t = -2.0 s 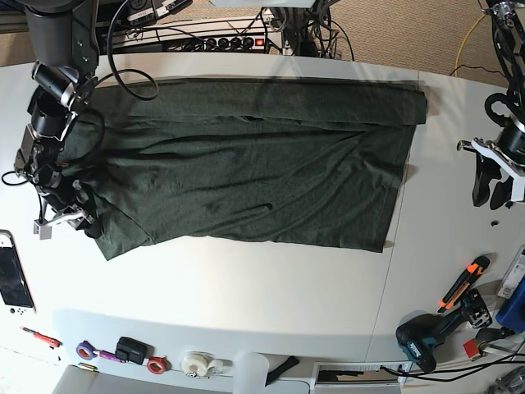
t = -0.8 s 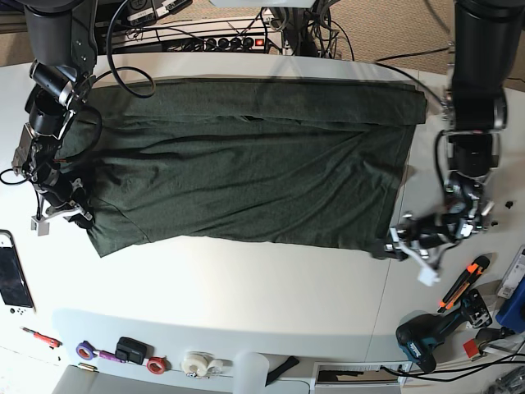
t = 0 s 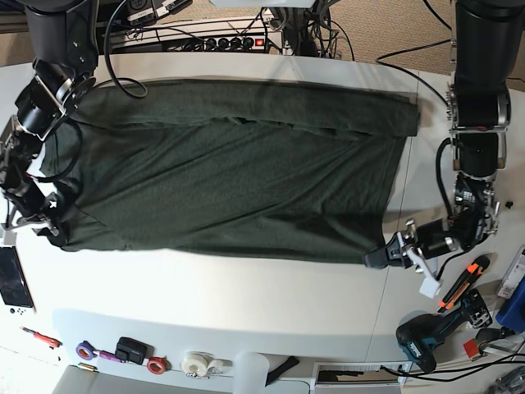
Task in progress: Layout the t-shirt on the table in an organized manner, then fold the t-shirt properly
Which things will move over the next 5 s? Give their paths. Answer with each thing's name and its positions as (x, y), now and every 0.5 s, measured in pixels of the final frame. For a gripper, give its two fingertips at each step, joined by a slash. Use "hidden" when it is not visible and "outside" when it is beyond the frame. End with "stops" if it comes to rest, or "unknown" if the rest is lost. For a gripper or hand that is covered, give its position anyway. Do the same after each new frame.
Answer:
dark green t-shirt: (227, 169) (225, 150) (224, 140) (226, 135) (226, 135) (226, 135) (226, 135) (226, 135) (226, 135) (226, 135) (221, 139)
robot's left gripper: (369, 267)/(369, 268) (389, 226)/(388, 226) (404, 184)/(404, 184) (404, 172)/(403, 172) (409, 190)/(403, 189) (437, 277)/(431, 276) (297, 223)/(288, 218) (227, 199)/(215, 192) (213, 202)/(204, 197) (201, 198)/(200, 197) (174, 274)/(174, 274)
robot's right gripper: (70, 241)/(70, 240) (77, 207)/(76, 207) (83, 176)/(82, 175) (86, 161)/(85, 161) (84, 176)/(77, 174) (59, 211)/(55, 209) (46, 179)/(43, 177) (47, 155)/(44, 153) (48, 155)/(44, 152) (48, 155)/(44, 152) (54, 154)/(51, 151)

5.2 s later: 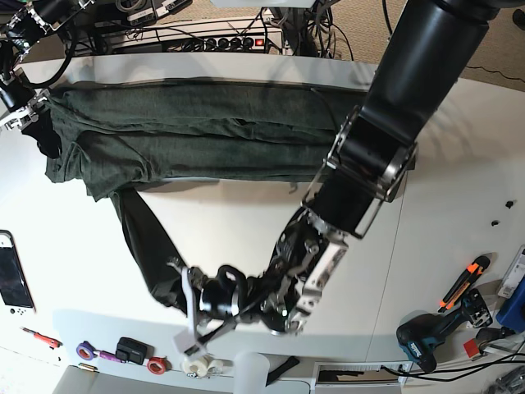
robot's left gripper: (160, 298)/(159, 297) (125, 357)/(125, 356) (103, 327)/(102, 326) (104, 264)/(103, 263) (98, 181)/(98, 179) (110, 114)/(110, 112) (161, 103)/(161, 101) (216, 80)/(216, 78) (279, 58)/(279, 56) (315, 115)/(315, 114) (393, 175)/(392, 174)
robot's right gripper: (63, 152)/(60, 149) (64, 151)/(61, 149) (65, 151)/(62, 148) (68, 145)/(64, 141) (69, 143)/(64, 139) (68, 144)/(63, 140) (67, 144)/(63, 141) (66, 144)/(61, 140) (60, 156)/(55, 152) (86, 182)/(78, 179) (91, 174)/(81, 172)

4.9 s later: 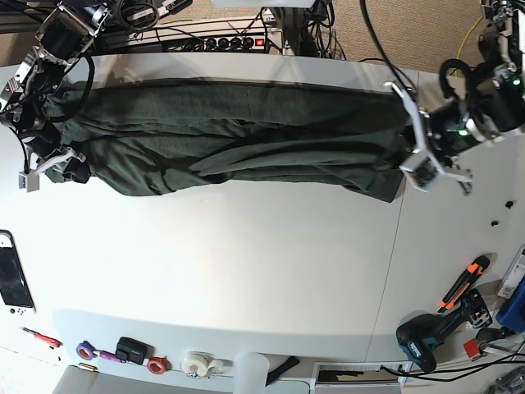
robot's left gripper: (382, 172)/(381, 171) (423, 196)/(422, 194) (405, 178)/(404, 176) (399, 179)/(398, 177) stops
robot's right gripper: (92, 175)/(83, 173) (95, 169)/(85, 166) (105, 168)/(95, 165) (139, 222)/(122, 222) (145, 193)/(126, 200) (139, 194)/(137, 195) (139, 181)/(125, 184) (125, 180)/(125, 180) (131, 176)/(131, 176) (129, 176)/(129, 176) (105, 142)/(105, 142)

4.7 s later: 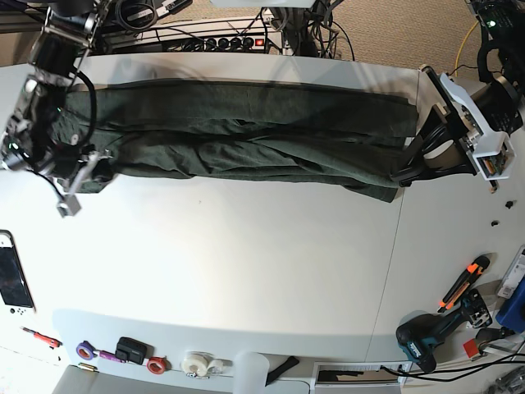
dark green t-shirt: (227, 132) (230, 132) (230, 132) (230, 132) (230, 132) (230, 132) (231, 132) (230, 132) (229, 132) (228, 132) (204, 131)
robot's left gripper: (399, 179)/(398, 177) (399, 179)/(398, 177) (410, 179)/(409, 178) (374, 158)/(373, 157) (395, 173)/(379, 160) (441, 158)/(420, 151) (432, 145)/(418, 147) (394, 148)/(379, 146) (377, 149)/(363, 148) (375, 152)/(373, 152) (318, 162)/(316, 161)
robot's right gripper: (114, 169)/(113, 169) (98, 133)/(98, 133) (107, 130)/(97, 132) (107, 129)/(97, 132) (107, 130)/(97, 132) (98, 143)/(89, 145) (90, 146)/(81, 148) (90, 146)/(81, 148) (90, 146)/(81, 148) (90, 146)/(81, 147) (72, 140)/(61, 140)

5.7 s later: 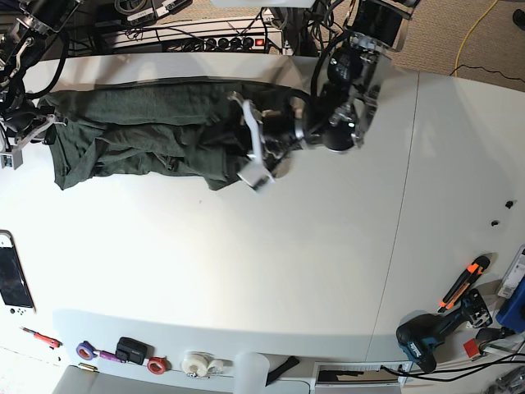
robot's left gripper: (207, 149)/(205, 147) (181, 143)/(179, 140) (177, 153)/(165, 138) (176, 143)/(176, 142) (236, 139)/(236, 138) (177, 111)/(177, 110) (189, 151)/(189, 151) (222, 164)/(222, 164) (178, 157)/(177, 156) (144, 177)/(144, 176) (188, 193)/(188, 193)
robot's right gripper: (57, 134)/(46, 133) (57, 135)/(45, 134) (58, 135)/(47, 134) (58, 135)/(47, 134) (58, 135)/(47, 134) (58, 136)/(47, 134) (58, 135)/(47, 134) (58, 136)/(47, 134) (72, 131)/(62, 130) (80, 130)/(70, 128) (103, 154)/(102, 154)

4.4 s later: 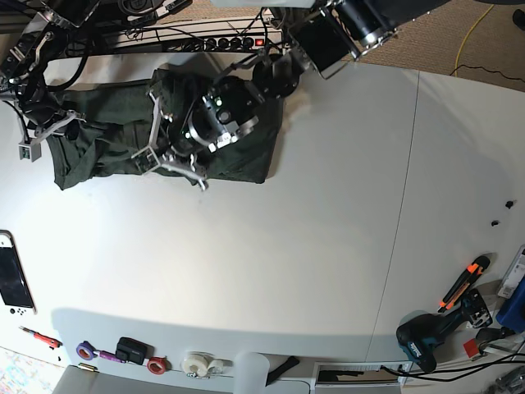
robot's left gripper: (146, 166)/(146, 166) (165, 188)/(165, 188) (269, 208)/(269, 208) (294, 215)/(294, 215) (293, 215)/(293, 214) (292, 218)/(292, 218) (299, 218)/(299, 218) (299, 218)/(299, 218) (299, 218)/(299, 218) (297, 217)/(296, 217) (294, 219)/(294, 219)
robot's right gripper: (80, 130)/(69, 128) (94, 147)/(92, 147) (167, 163)/(166, 163) (203, 158)/(203, 158) (155, 187)/(155, 187) (106, 216)/(105, 216) outside (26, 151)/(21, 142) (70, 154)/(66, 144) (80, 152)/(77, 143) (76, 151)/(74, 142)

